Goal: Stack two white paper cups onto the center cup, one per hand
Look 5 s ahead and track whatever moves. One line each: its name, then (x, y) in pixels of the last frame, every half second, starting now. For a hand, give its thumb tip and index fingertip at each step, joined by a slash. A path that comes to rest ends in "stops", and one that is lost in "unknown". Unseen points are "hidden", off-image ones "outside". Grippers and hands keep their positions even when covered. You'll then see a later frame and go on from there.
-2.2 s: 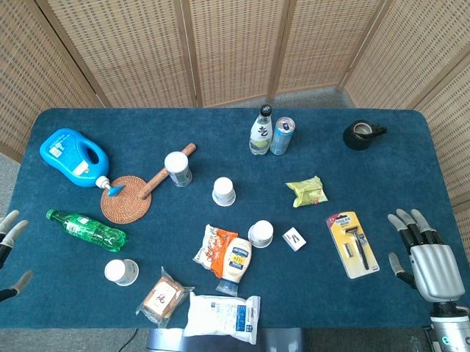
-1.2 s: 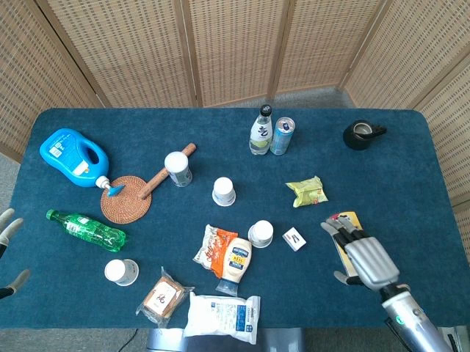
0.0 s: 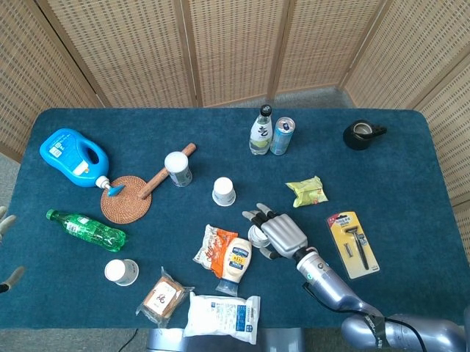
white paper cup: (261, 234) (262, 235) (253, 222) (238, 191) (226, 182) (222, 180) (223, 182) (224, 185) stops
right robot hand: (261, 249)/(244, 213) (262, 248)/(252, 227) (254, 234)/(244, 213) (237, 204)/(228, 180) (227, 198)/(214, 172) (224, 195)/(211, 168) (224, 196)/(212, 169) (226, 196)/(213, 168) (224, 196)/(211, 167) (224, 197)/(211, 168) (247, 203)/(233, 167)

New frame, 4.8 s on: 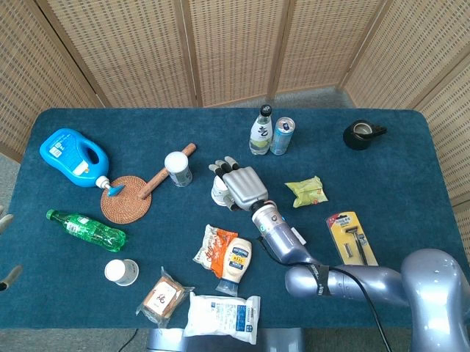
white paper cup: (121, 272) (121, 272) (121, 272) (121, 272) (121, 272) (121, 272) (122, 272) (132, 257) (154, 225) (183, 196) (205, 179)
left robot hand: (20, 267)/(13, 216) (39, 273)/(40, 222) (66, 278)/(78, 232) (86, 283)/(104, 239) (96, 286)/(116, 244) (110, 285)/(130, 245) (118, 283)/(133, 253) (128, 270)/(139, 244) (149, 238)/(159, 211) (179, 208)/(189, 178) (204, 191)/(214, 161)
right robot hand: (225, 198)/(209, 167) (281, 212)/(269, 167) (326, 220)/(321, 169) (367, 226)/(371, 175) (393, 235)/(405, 184) (398, 238)/(414, 187) (397, 238)/(414, 186) (393, 238)/(409, 188) (391, 240)/(406, 190) (388, 241)/(403, 190) (387, 240)/(401, 191)

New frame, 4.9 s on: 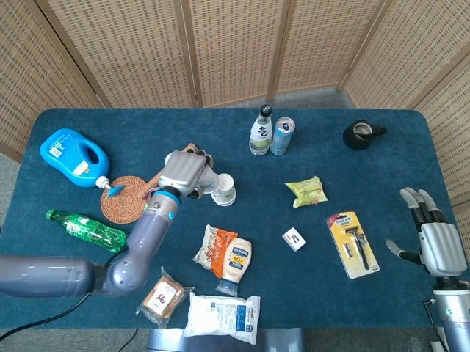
white paper cup: (203, 179) (212, 179) (214, 180) (215, 180) (214, 180) (214, 180) (220, 183) (223, 187) stops
left robot hand: (202, 191)/(211, 161) (213, 191)/(222, 161) (217, 192)/(229, 153) (214, 185)/(229, 141) (196, 176)/(213, 130) (195, 181)/(213, 137) (214, 182)/(232, 137) (212, 188)/(230, 142) (189, 190)/(210, 147) (129, 216)/(143, 171) (61, 248)/(60, 203)

